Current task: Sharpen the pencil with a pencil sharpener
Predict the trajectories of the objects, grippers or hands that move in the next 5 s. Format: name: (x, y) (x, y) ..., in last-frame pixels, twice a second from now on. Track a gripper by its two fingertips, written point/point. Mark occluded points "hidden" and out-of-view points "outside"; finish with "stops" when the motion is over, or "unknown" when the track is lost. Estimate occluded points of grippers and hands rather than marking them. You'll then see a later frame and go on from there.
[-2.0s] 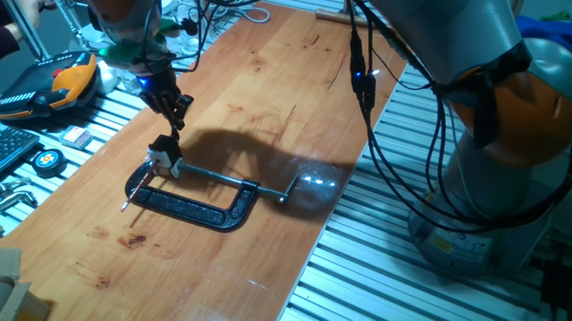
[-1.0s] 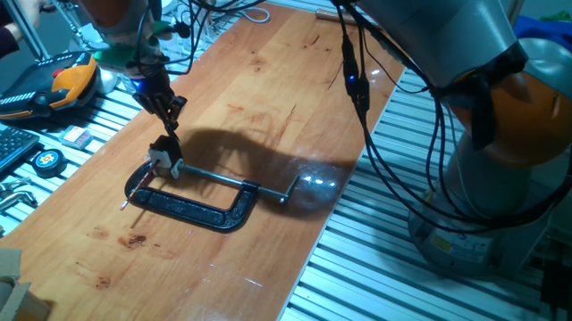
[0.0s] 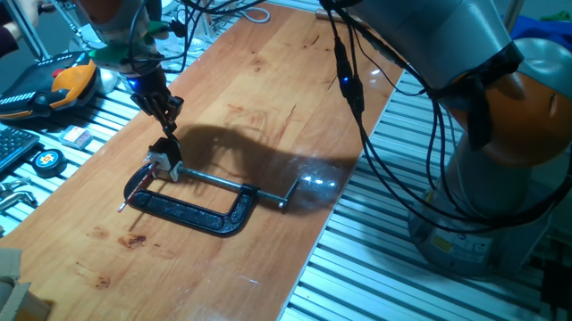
gripper: (167, 127)/(171, 128) (166, 129)/(170, 130) (165, 131)/(168, 132) (162, 132)/(166, 133) (161, 133)/(165, 134) (161, 135)/(165, 137) (163, 139)/(167, 140) (166, 142)/(169, 143) (168, 145)/(172, 146) (171, 148)/(174, 149) (173, 147)/(176, 148)

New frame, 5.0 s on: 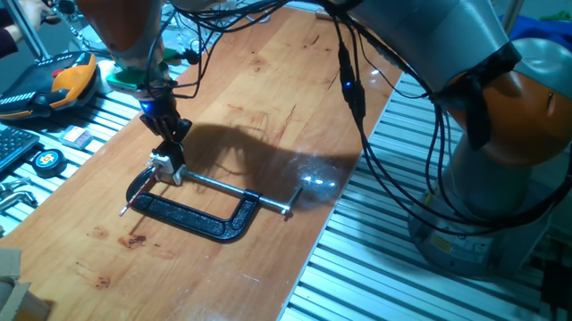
gripper: (173, 147)/(176, 148) (176, 149)/(179, 150) (176, 150)/(180, 151) (171, 148)/(184, 151) (167, 136)/(191, 141) (171, 127)/(193, 130) (177, 121)/(188, 121) (179, 111)/(179, 111) (183, 109)/(183, 109) stops

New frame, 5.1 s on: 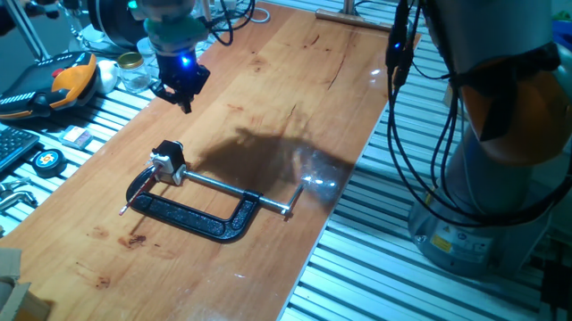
gripper: (185, 109)/(185, 109) (186, 109)/(186, 109) (193, 99)/(193, 99) (197, 89)/(197, 89) (198, 86)/(198, 86) (197, 91)/(197, 91) (199, 93)/(199, 93) stops

